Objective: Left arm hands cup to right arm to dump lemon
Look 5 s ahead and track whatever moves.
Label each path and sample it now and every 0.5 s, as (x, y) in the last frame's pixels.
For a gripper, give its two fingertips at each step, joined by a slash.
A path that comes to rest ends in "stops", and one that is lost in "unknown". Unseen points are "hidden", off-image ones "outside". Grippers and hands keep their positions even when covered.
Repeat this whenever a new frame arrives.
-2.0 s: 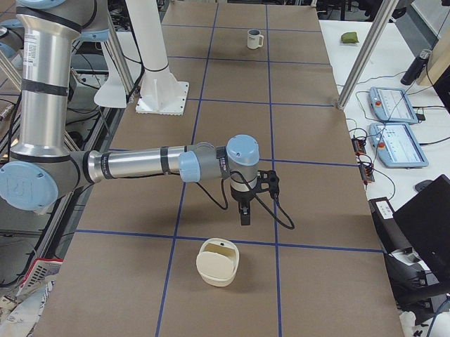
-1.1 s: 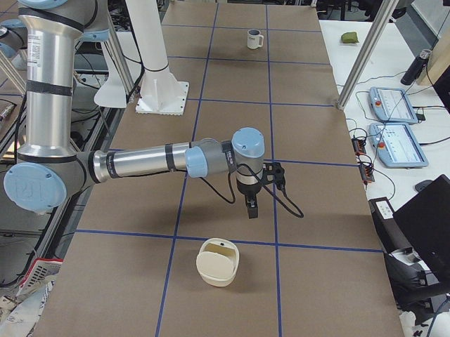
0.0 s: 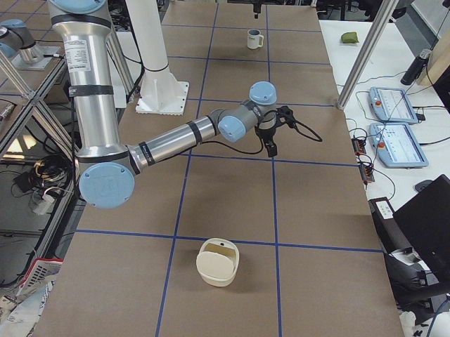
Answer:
white mug: (255, 39) (255, 39) (255, 39) (262, 37) (269, 34) (276, 33) (283, 40) (281, 47) (279, 54) (274, 57) (270, 59)
robot's left gripper: (258, 16)/(255, 20) (255, 26)/(253, 32) (253, 32)/(252, 36) (252, 34)/(252, 34) (258, 28)/(258, 29) (273, 26)/(273, 26) (277, 35)/(277, 35) (275, 45)/(276, 45) (272, 48)/(272, 48) (267, 51)/(268, 52) (262, 54)/(263, 54)
robot's right gripper: (262, 139)/(271, 156) (263, 135)/(271, 152) (263, 135)/(271, 152) (263, 134)/(271, 151) (270, 120)/(280, 135) (279, 98)/(292, 110) (274, 78)/(286, 85) (263, 68)/(274, 74) (259, 63)/(270, 68) stops

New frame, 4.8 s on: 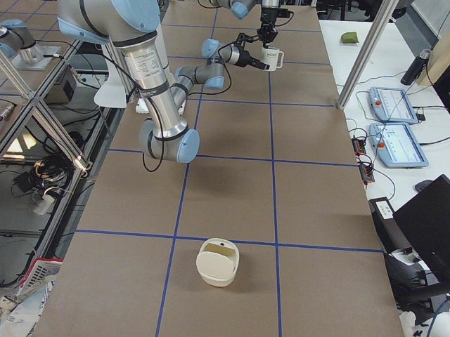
white mug: (271, 59) (269, 60) (266, 60) (265, 60) (264, 61) (263, 61) (264, 61) (265, 62) (271, 68) (280, 78) (288, 89)
robot's left gripper: (264, 53)/(264, 53) (260, 55)/(260, 55) (258, 55)/(259, 55) (258, 55)/(259, 55) (258, 55)/(259, 55) (258, 54)/(259, 54) (260, 45)/(269, 45) (270, 34)/(279, 35) (274, 30)/(280, 31) (274, 21)/(274, 26) (269, 10)/(266, 16)
robot's right gripper: (258, 62)/(269, 67) (259, 62)/(270, 68) (260, 63)/(270, 68) (260, 63)/(270, 68) (260, 64)/(269, 68) (260, 64)/(269, 67) (258, 66)/(268, 69) (259, 66)/(268, 69) (265, 70)/(273, 74) (273, 81)/(281, 88) (280, 91)/(288, 101)

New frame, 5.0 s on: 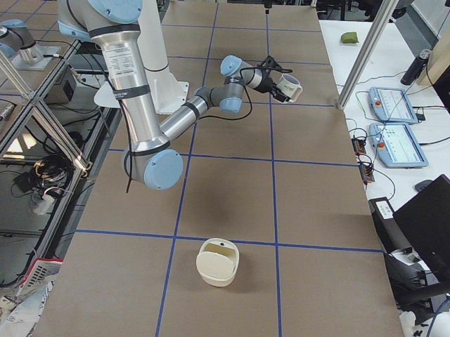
white mug: (289, 88) (277, 106) (266, 124) (254, 143) (238, 174) (222, 208) (221, 212) (223, 212) (224, 213) (223, 213) (220, 213)
lemon slice: hidden hidden hidden hidden hidden (219, 211) (220, 221) (222, 232) (223, 243) hidden hidden
lemon slice: hidden hidden hidden hidden hidden (217, 209) (218, 215) (220, 222) (221, 229) hidden hidden
robot's right gripper: (280, 90)/(289, 100) (271, 94)/(279, 106) (254, 118)/(261, 132) (250, 138)/(253, 157) (240, 169)/(240, 191) (224, 194)/(222, 216) (222, 199)/(218, 216) (227, 198)/(223, 209) (231, 203)/(227, 206) (230, 207)/(225, 203) (230, 206)/(226, 202)

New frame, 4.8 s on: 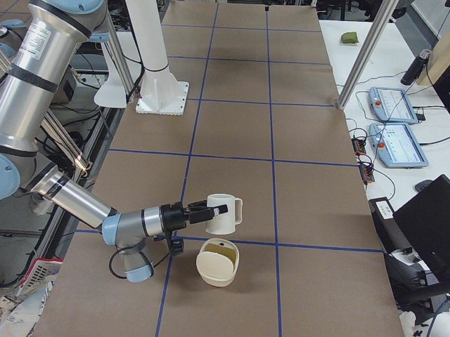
white mug: (221, 214) (218, 211) (214, 207) (211, 203) (235, 182) (263, 159) (291, 136) (301, 113) (306, 92) (301, 86) (296, 80)
robot's left gripper: (269, 8)/(266, 13) (268, 8)/(266, 13) (268, 8)/(266, 13) (268, 9)/(266, 14) (268, 10)/(265, 15) (268, 10)/(266, 15) (269, 11)/(268, 16) (271, 21)/(272, 26) (278, 32)/(282, 37) (290, 43)/(297, 47) (294, 45)/(303, 50)
robot's right gripper: (229, 208)/(225, 203) (235, 197)/(231, 199) (226, 184)/(225, 199) (210, 186)/(213, 208) (202, 195)/(211, 215) (228, 173)/(240, 191) (277, 138)/(289, 154) (295, 111)/(307, 123) (296, 94)/(308, 103) (300, 85)/(310, 92) (290, 82)/(299, 88)

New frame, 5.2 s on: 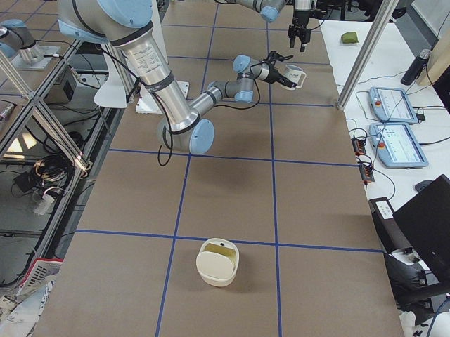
white mug: (293, 77) (292, 75) (292, 74) (292, 74) (292, 73) (291, 73) (291, 73) (293, 71) (296, 68) (298, 63) (296, 55)
robot's left gripper: (291, 50)/(300, 54) (284, 58)/(294, 62) (284, 62)/(290, 65) (283, 65)/(288, 66) (284, 65)/(287, 67) (285, 66)/(285, 66) (285, 66)/(286, 66) (286, 65)/(286, 65) (290, 61)/(291, 61) (294, 56)/(295, 56) (292, 50)/(292, 50)
robot's right gripper: (287, 80)/(296, 85) (286, 79)/(295, 83) (286, 76)/(295, 80) (286, 75)/(295, 79) (286, 76)/(295, 80) (285, 75)/(294, 78) (279, 75)/(288, 78) (270, 71)/(279, 74) (267, 63)/(276, 67) (274, 72)/(283, 79) (284, 92)/(295, 101)

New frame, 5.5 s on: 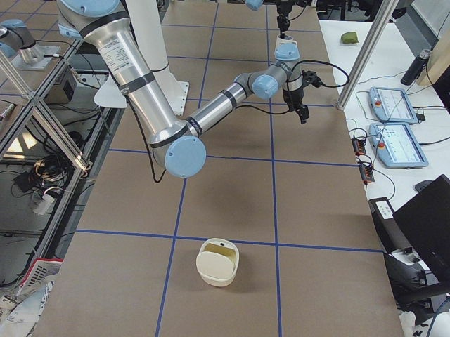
white mug: (285, 46) (264, 37) (258, 39) (254, 40) stops
robot's left gripper: (281, 40)/(281, 40) (261, 28)/(261, 28) (253, 29)/(253, 29) (254, 34)/(254, 34) (255, 34)/(254, 36) (259, 19)/(257, 26) outside/(256, 2) outside stops
robot's right gripper: (292, 112)/(303, 123) (297, 124)/(308, 137) (294, 139)/(306, 153) (291, 140)/(301, 157) (290, 140)/(299, 157) (288, 146)/(296, 163) (283, 163)/(290, 183) (262, 188)/(265, 211) (242, 202)/(243, 225) (238, 206)/(239, 229) (239, 205)/(240, 229)

